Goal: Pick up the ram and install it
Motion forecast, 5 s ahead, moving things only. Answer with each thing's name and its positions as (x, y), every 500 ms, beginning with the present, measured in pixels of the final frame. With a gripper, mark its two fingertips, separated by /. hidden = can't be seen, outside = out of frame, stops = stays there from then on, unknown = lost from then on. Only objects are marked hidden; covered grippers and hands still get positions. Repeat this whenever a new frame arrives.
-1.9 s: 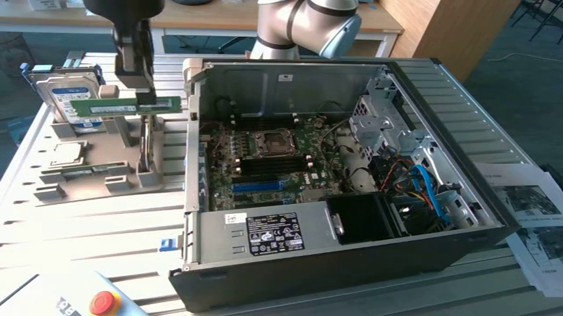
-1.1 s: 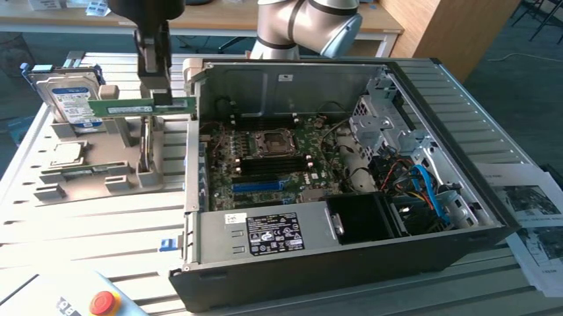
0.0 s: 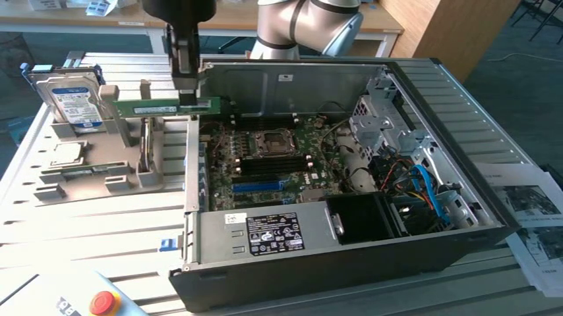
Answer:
green RAM stick: (167, 107) (178, 107) (189, 107) (201, 107) (214, 107) (225, 107) (236, 107) (246, 107) (257, 107) (261, 108) (264, 109)
gripper: (186, 104)/(186, 105) (197, 104)/(197, 105) (209, 104)/(209, 104) (220, 103)/(220, 104) (231, 103)/(232, 104) (242, 103)/(243, 104) (253, 103)/(254, 104) (264, 103)/(265, 104) (275, 103)/(275, 104) (284, 103)/(284, 103) (284, 103)/(285, 104)

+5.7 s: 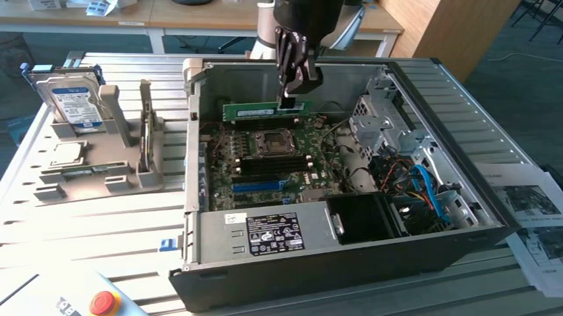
green RAM stick: (267, 111) (268, 112) (270, 112) (274, 112) (275, 112) (275, 112) (276, 113) (276, 114) stops
gripper: (284, 107)/(284, 107) (284, 108)/(284, 109) (285, 108)/(285, 109) (291, 108)/(292, 109) (292, 108)/(293, 109) (292, 108)/(293, 109) (292, 108)/(293, 109) (292, 110)/(292, 111) (291, 113)/(292, 114) (291, 115)/(291, 115) (297, 114)/(297, 115)

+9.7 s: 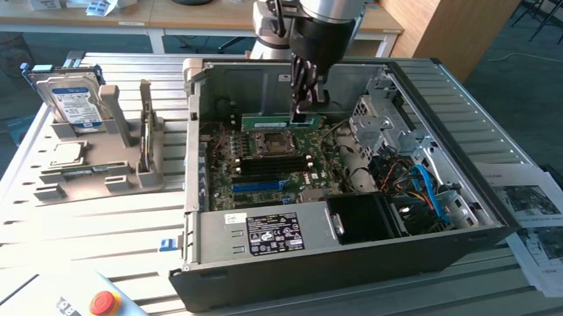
green RAM stick: (281, 123) (280, 127) (280, 131) (279, 135) (279, 139) (279, 142) (278, 146) (277, 149) (278, 150) stops
gripper: (296, 120)/(296, 121) (295, 124)/(295, 125) (294, 128)/(295, 129) (294, 132)/(294, 132) (293, 135)/(293, 136) (292, 139)/(292, 140) (291, 143)/(291, 143) (290, 146)/(291, 147) (290, 149)/(290, 150) stops

